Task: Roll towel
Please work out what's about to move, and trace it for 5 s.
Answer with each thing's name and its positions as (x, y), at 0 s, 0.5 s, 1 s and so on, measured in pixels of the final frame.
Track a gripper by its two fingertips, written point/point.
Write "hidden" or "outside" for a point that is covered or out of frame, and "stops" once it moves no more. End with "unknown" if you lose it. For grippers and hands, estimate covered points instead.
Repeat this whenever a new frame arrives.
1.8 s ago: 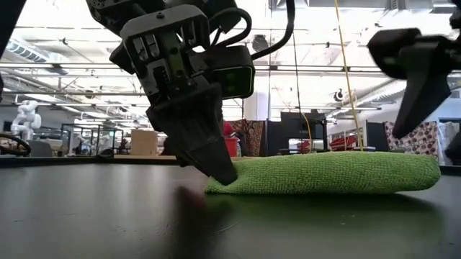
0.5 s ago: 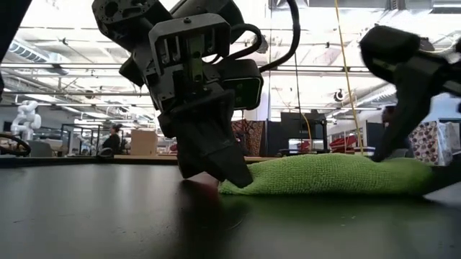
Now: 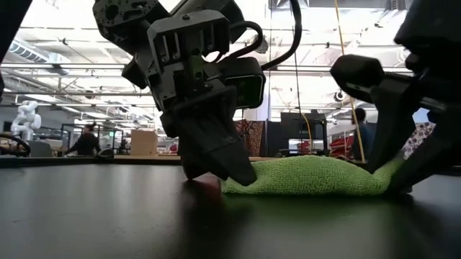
green towel: (313, 176) (305, 171) (305, 171) (305, 171) (305, 171) (304, 171) (305, 174) (312, 176) (321, 177) (333, 174) (345, 164)
left gripper: (249, 181)/(189, 178) (226, 142)/(198, 142) (202, 106)/(217, 105) (211, 70)/(223, 58) (233, 109)/(247, 80) (242, 145)/(261, 114) (260, 184)/(270, 152) (270, 190)/(271, 171) (283, 189)/(266, 175) (304, 178)/(249, 167) (320, 148)/(230, 159)
right gripper: (367, 173)/(387, 193) (375, 174)/(386, 195) (377, 174)/(390, 194) (375, 172)/(389, 193) (373, 171)/(387, 192) (370, 171)/(383, 192) (369, 172)/(382, 192) (372, 172)/(387, 192) (378, 140)/(421, 156) (403, 139)/(458, 157) (422, 158)/(460, 183)

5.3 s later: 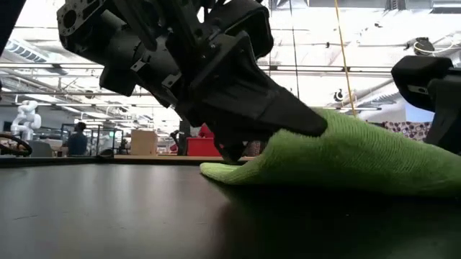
green towel: (347, 158) (353, 170) (356, 173) (349, 169) (348, 172) (348, 174) (354, 175) (359, 175) (370, 177) (378, 179) (380, 183)
left gripper: (321, 129)/(230, 159) (291, 155)/(231, 181) (269, 154)/(251, 146) (282, 179)/(300, 142) (285, 192)/(301, 150) (286, 202)/(300, 159) (284, 203)/(290, 170) (281, 203)/(280, 181) (305, 207)/(285, 181) (325, 210)/(289, 180) (334, 209)/(278, 181)
right gripper: (425, 157)/(460, 187) (426, 162)/(460, 191) (421, 164)/(460, 190) (411, 158)/(460, 184) (407, 153)/(457, 179) (405, 149)/(454, 173) (408, 147)/(457, 165) (410, 144)/(460, 158) (398, 111)/(451, 107) (415, 110)/(455, 106) (439, 141)/(460, 151)

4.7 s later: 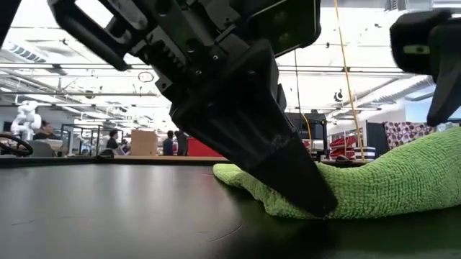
green towel: (380, 180) (380, 185) (380, 188) (379, 190) (370, 182) (367, 181) (363, 181) (355, 180) (345, 178) (334, 176) (326, 173)
left gripper: (329, 210)/(290, 180) (338, 208)/(270, 181) (343, 207)/(265, 181) (343, 207)/(264, 181) (310, 180)/(222, 180) (304, 161)/(228, 156) (299, 141)/(235, 132) (284, 110)/(235, 95) (263, 70)/(230, 51) (241, 30)/(225, 6) (250, 9)/(172, 13)
right gripper: (432, 123)/(460, 126) (444, 154)/(460, 168) (448, 165)/(460, 189) (460, 173)/(460, 201) (460, 174)/(460, 206) (460, 174)/(460, 206) (460, 173)/(460, 206) (455, 172)/(460, 205) (446, 170)/(460, 203) (437, 169)/(460, 201) (419, 160)/(437, 189)

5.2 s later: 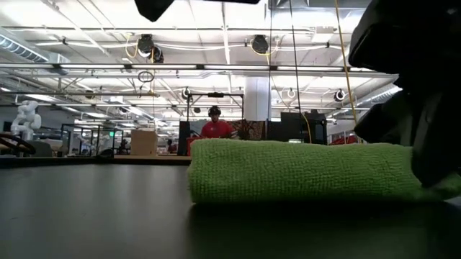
green towel: (323, 171) (324, 170) (311, 163) (303, 156) (306, 155) (310, 156) (313, 158) (320, 164) (345, 176) (364, 181) (366, 177)
left gripper: (254, 0)/(151, 16) (258, 7)/(145, 28) (217, 41)/(172, 18) (190, 121)/(196, 87) (197, 168)/(208, 141) (217, 170)/(227, 141) (205, 207)/(214, 155) (217, 209)/(215, 168) (251, 213)/(235, 167) (268, 208)/(250, 161) (271, 195)/(222, 176)
right gripper: (412, 157)/(428, 184) (407, 154)/(428, 178) (394, 145)/(410, 164) (382, 130)/(394, 147) (382, 124)/(396, 142) (385, 124)/(403, 142) (386, 121)/(402, 139) (388, 124)/(408, 143) (421, 137)/(441, 148) (456, 139)/(460, 151) (460, 142)/(460, 163)

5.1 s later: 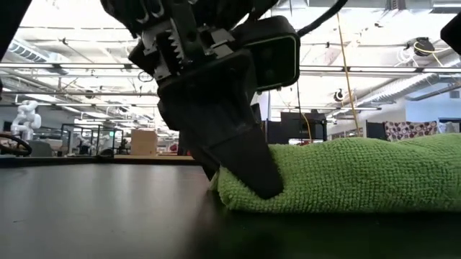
green towel: (366, 176) (358, 171) (350, 168) (341, 166) (338, 160) (347, 168) (344, 168) (331, 168) (324, 169) (317, 171) (308, 168)
left gripper: (272, 192)/(215, 180) (273, 176)/(212, 181) (273, 162)/(210, 182) (269, 161)/(210, 182) (273, 159)/(210, 182) (274, 160)/(210, 182) (272, 157)/(209, 182) (258, 146)/(206, 176) (213, 134)/(207, 149) (169, 122)/(207, 121) (170, 164)/(204, 142)
right gripper: (460, 144)/(460, 165) (453, 147)/(460, 177) (438, 150)/(458, 188) (407, 146)/(449, 188) (417, 127)/(454, 163) (416, 126)/(460, 149) (427, 155)/(460, 187) (421, 163)/(460, 201) (417, 164)/(457, 199) (413, 165)/(454, 197) (389, 150)/(429, 172)

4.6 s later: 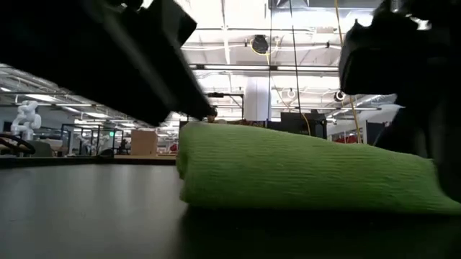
green towel: (316, 171) (306, 167) (305, 165) (320, 163) (345, 162) (352, 164) (349, 162) (350, 162) (353, 164) stops
left gripper: (160, 119)/(207, 115) (172, 175)/(203, 149) (193, 176)/(212, 144) (202, 196)/(203, 160) (226, 178)/(245, 131) (231, 169)/(252, 129) (232, 156)/(246, 123) (244, 153)/(237, 134) (258, 152)/(227, 151) (270, 153)/(218, 166) (272, 157)/(215, 177)
right gripper: (412, 165)/(454, 197) (383, 146)/(423, 166) (372, 138)/(416, 154) (373, 124)/(431, 137) (430, 114)/(456, 119) (396, 119)/(460, 121) (385, 119)/(458, 111) (371, 110)/(432, 97) (353, 98)/(400, 83) (349, 95)/(387, 82) (402, 123)/(449, 134)

